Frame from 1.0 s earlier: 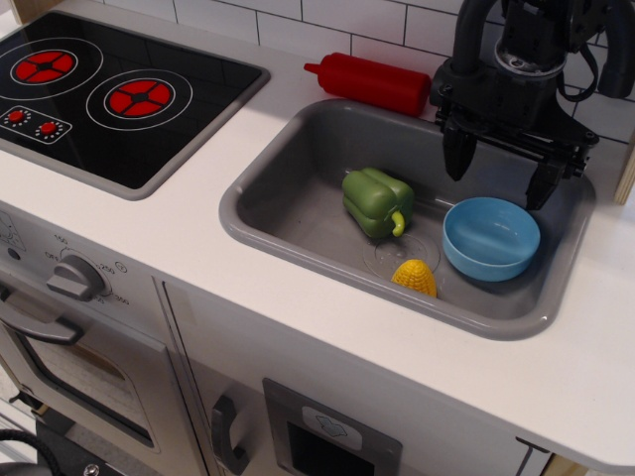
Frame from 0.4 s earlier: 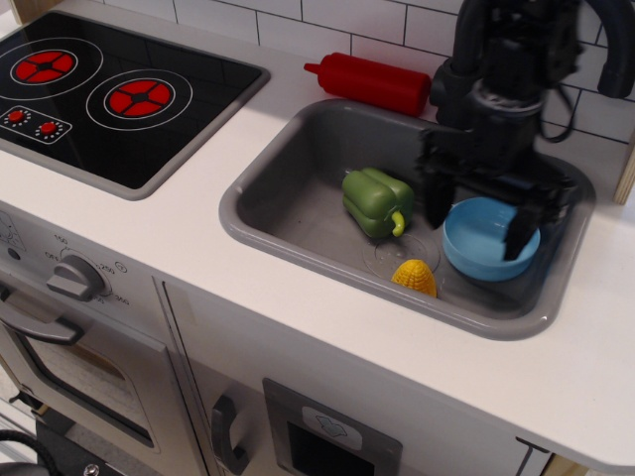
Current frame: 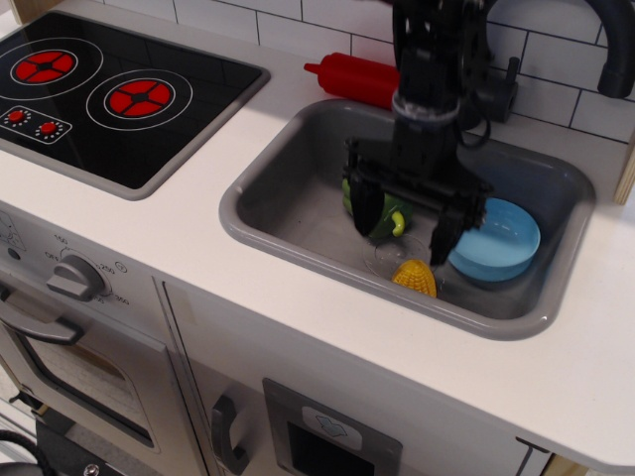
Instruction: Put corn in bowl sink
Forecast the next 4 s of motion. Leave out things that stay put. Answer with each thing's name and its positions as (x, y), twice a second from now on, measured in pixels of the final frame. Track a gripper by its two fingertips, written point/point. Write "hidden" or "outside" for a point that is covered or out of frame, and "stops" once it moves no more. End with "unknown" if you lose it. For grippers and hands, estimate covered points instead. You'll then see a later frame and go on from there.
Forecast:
yellow toy corn: (414, 283) (413, 282) (411, 282) (403, 281) (394, 278) (425, 243) (486, 209) (499, 234) (494, 238)
black robot gripper: (364, 234)/(437, 265) (381, 243)/(451, 274) (366, 260)/(436, 289) (364, 271)/(429, 298) (371, 275)/(420, 295) (401, 237)/(451, 256) (460, 203)/(515, 219) (474, 204)/(540, 219) (468, 203)/(547, 222)

